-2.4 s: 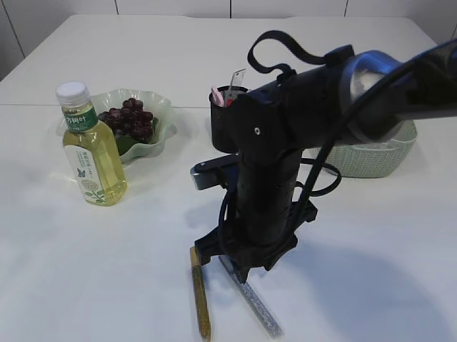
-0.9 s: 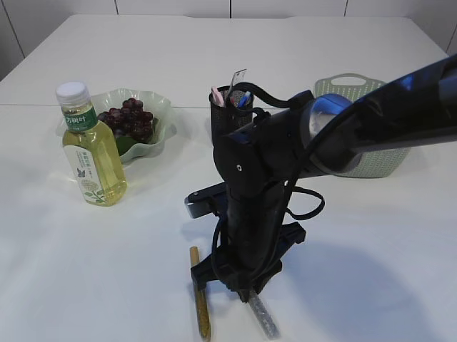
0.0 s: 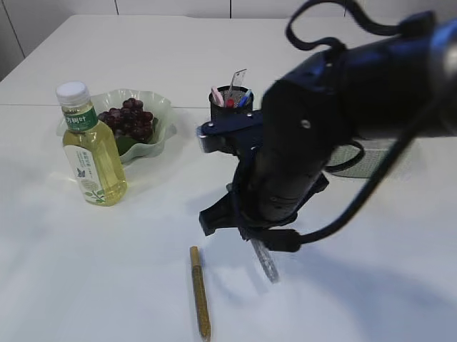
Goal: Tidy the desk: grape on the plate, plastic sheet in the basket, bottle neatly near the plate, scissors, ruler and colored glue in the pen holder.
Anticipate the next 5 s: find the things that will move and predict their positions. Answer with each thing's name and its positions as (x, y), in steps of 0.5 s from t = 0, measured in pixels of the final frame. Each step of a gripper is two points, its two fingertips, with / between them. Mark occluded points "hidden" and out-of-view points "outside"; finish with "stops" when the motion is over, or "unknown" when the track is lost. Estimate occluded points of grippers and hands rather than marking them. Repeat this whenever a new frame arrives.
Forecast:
silver glitter glue pen: (252, 234) (241, 164) (242, 46) (237, 49) (231, 52) (226, 55) (225, 73) (226, 94) (228, 116) hidden hidden
robot's right gripper: (241, 238)/(251, 233) (233, 177)/(242, 170) (235, 52)/(244, 48) (207, 34)/(216, 31) (212, 49)/(220, 46) (219, 51)/(227, 48) (216, 59)/(224, 55) (210, 59)/(228, 52) (240, 24)/(261, 19) (282, 56)/(310, 55) (249, 111)/(279, 113)

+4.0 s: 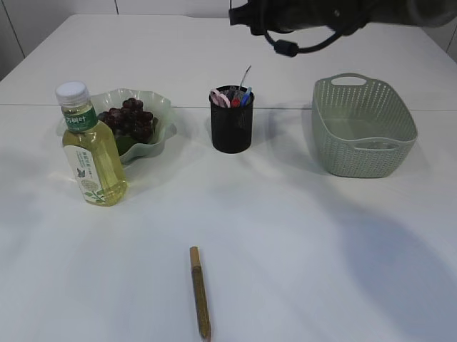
robot's right gripper: (245, 20)/(267, 16) (281, 67)/(309, 67) (243, 114)/(273, 116) (190, 196)/(222, 196) (180, 255)/(210, 250) (185, 275)/(209, 270) (176, 281)/(204, 275) (180, 287)/(208, 281) (181, 291)/(209, 285) (183, 295)/(210, 289) (185, 295)/(208, 289)

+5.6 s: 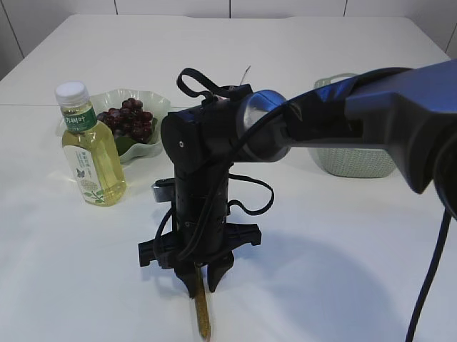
gold glitter glue pen: (200, 293) (204, 292) (209, 289) (213, 233) (206, 174) (201, 101) hidden (228, 2) (225, 35) (228, 54) (230, 63)
robot's right gripper: (188, 293)/(207, 289) (193, 292)/(203, 290) (199, 288)/(207, 285) (205, 233)/(213, 229) (194, 176)/(201, 172) (195, 110)/(201, 104) outside outside (220, 36)/(225, 34) (223, 53)/(228, 51) (227, 61)/(232, 59)

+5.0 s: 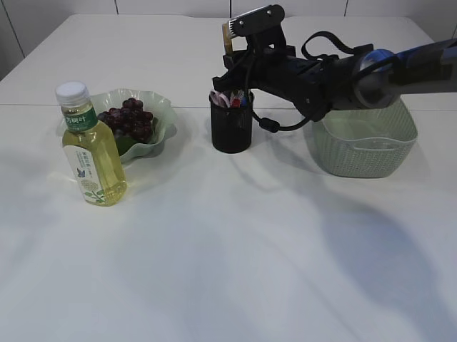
gold glitter glue pen: (231, 64) (231, 64) hidden (231, 113) stops
robot's left gripper: outside outside outside outside outside outside (32, 40)/(61, 35) outside outside outside outside
robot's right gripper: (227, 62)/(232, 59) (227, 62)/(232, 60) (222, 65)/(238, 58) (232, 30)/(251, 24) (274, 37)/(298, 32) (300, 92)/(328, 89) (357, 22)/(388, 18) outside outside stops

